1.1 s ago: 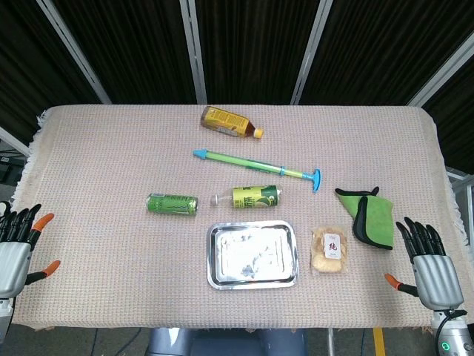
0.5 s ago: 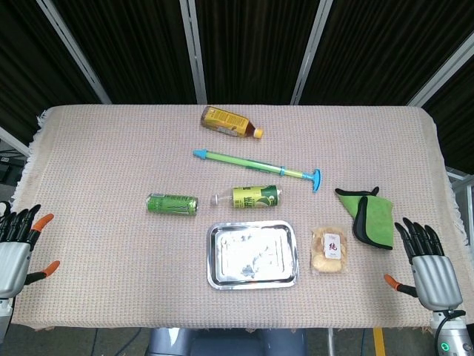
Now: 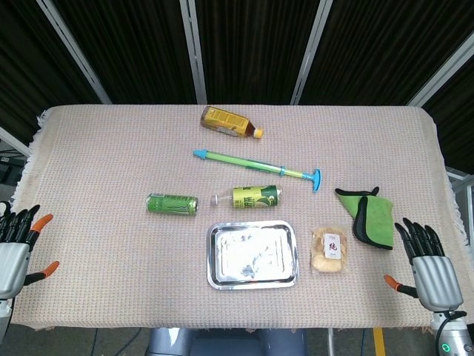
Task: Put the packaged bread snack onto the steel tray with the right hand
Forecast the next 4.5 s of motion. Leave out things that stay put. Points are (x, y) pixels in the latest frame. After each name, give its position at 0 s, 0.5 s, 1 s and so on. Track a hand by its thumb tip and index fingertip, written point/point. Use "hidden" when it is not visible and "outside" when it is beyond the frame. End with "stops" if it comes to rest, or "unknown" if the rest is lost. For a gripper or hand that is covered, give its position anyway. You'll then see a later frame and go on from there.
packaged bread snack: (329, 250) (329, 250) (329, 250) (329, 250) (329, 250) (324, 251) (290, 256) (255, 258) (246, 257) (246, 257)
right hand: (384, 276)/(395, 223) (373, 274)/(379, 220) (341, 272)/(331, 221) (322, 272)/(304, 226) (323, 273)/(306, 233) (318, 270)/(310, 249) (287, 272)/(275, 252) (255, 272)/(236, 247) (259, 265)/(225, 224) (322, 242)/(311, 192)

